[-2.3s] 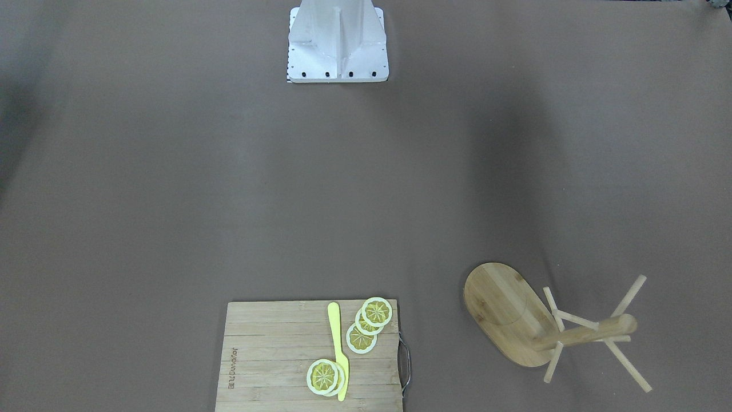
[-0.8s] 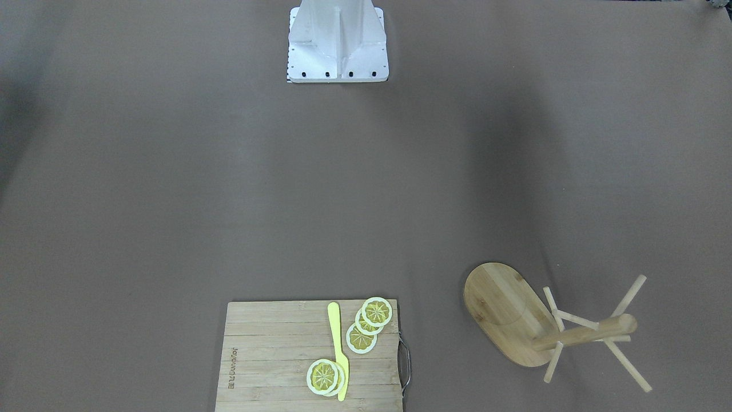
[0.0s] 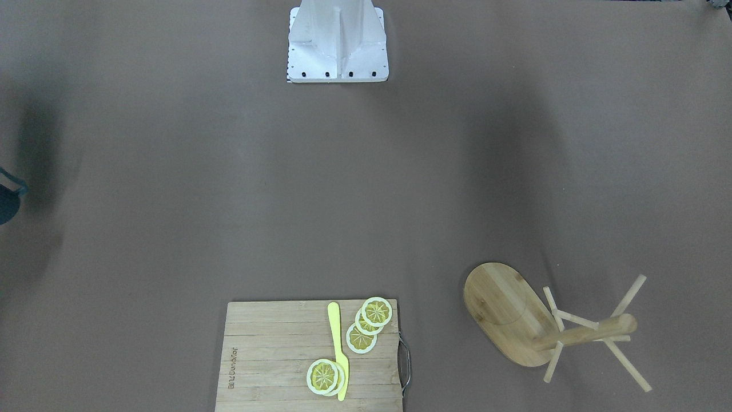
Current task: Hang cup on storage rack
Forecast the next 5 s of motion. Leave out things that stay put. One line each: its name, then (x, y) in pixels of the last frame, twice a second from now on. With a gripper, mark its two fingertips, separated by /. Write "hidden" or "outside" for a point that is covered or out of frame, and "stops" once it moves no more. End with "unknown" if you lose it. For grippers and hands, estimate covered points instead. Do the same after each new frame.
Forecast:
blue mug with yellow interior: (1, 200) (113, 192) (225, 184) (275, 177) (304, 170) (334, 164) (345, 163) stops
robot's left gripper: outside outside outside outside outside outside outside outside outside/(724, 136) (691, 175)/(652, 149) (619, 190)/(581, 157)
robot's right gripper: outside (59, 196)/(57, 197) (203, 189)/(201, 189) (270, 170)/(268, 170) (300, 163)/(299, 164) (320, 161)/(318, 161) (330, 160)/(324, 162) (352, 152)/(319, 163) (305, 156)/(262, 169) (222, 174)/(178, 184) (152, 188)/(105, 196)

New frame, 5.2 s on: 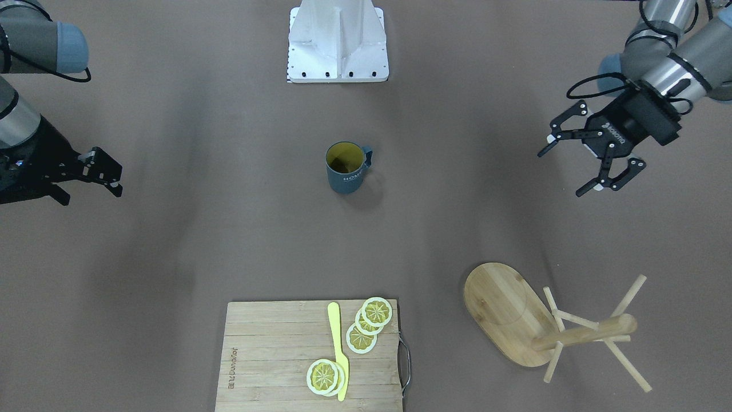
robot's left gripper: (576, 193)/(541, 157) (493, 188)/(467, 150) (440, 175)/(419, 138) (418, 171)/(398, 137) (395, 154)/(376, 122) (384, 150)/(365, 119) (374, 154)/(355, 124) (376, 157)/(357, 129) (374, 157)/(356, 132) (369, 158)/(352, 133) (363, 154)/(352, 138)
robot's right gripper: (121, 190)/(72, 198) (55, 189)/(4, 197) (36, 191)/outside (31, 198)/outside (30, 201)/outside outside outside stops

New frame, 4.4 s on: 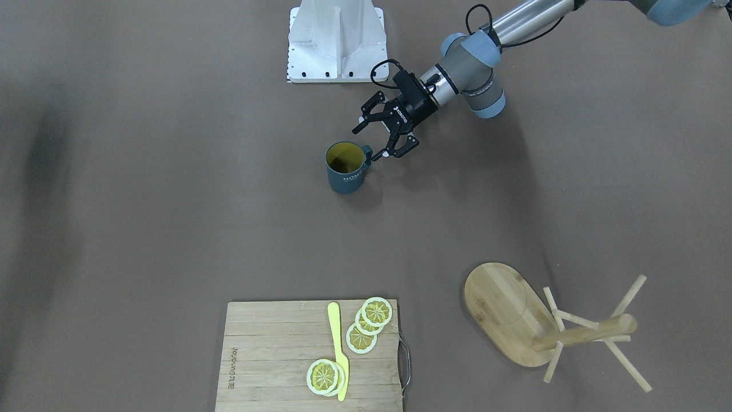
blue mug with yellow interior: (347, 167) (345, 165) (344, 164) (342, 157) (341, 151) (358, 162) (397, 193) (433, 219) (456, 228) (478, 237) (497, 245)
robot's left gripper: (370, 158)/(353, 133) (365, 156)/(352, 136) (358, 146)/(353, 139) (352, 138)/(348, 130) (347, 126)/(342, 118) (362, 138)/(357, 129) (398, 167)/(392, 159) (456, 196)/(453, 190) (497, 215)/(496, 212) (499, 213)/(501, 213) (516, 217)/(523, 217)

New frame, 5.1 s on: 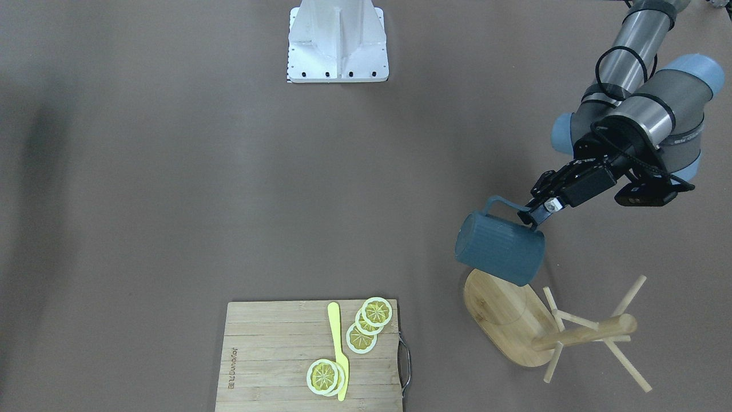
blue mug with yellow interior: (500, 246) (508, 265) (516, 283) (525, 300) (539, 305) (552, 310) (555, 310) (556, 311) (558, 311) (556, 316) (554, 321)
robot's left gripper: (521, 220)/(528, 220) (543, 241)/(554, 242) (539, 265)/(550, 267) (553, 274)/(566, 276) (563, 279)/(576, 282) (572, 284)/(585, 287) (576, 285)/(589, 288) (577, 284)/(589, 288) (576, 285)/(589, 288) (576, 285)/(589, 289) (568, 280)/(601, 289)

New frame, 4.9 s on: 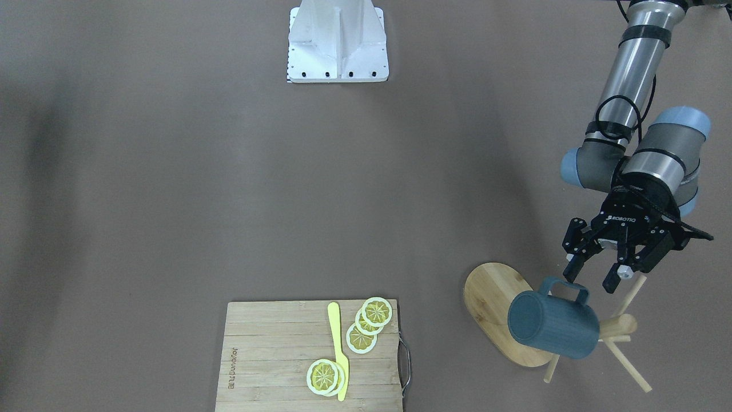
robot's left gripper: (569, 281)/(599, 289) (570, 257)/(620, 267) (576, 236)/(625, 234) (595, 236)/(624, 215) (621, 238)/(619, 206) (672, 248)/(646, 220) outside/(717, 231) outside outside outside outside

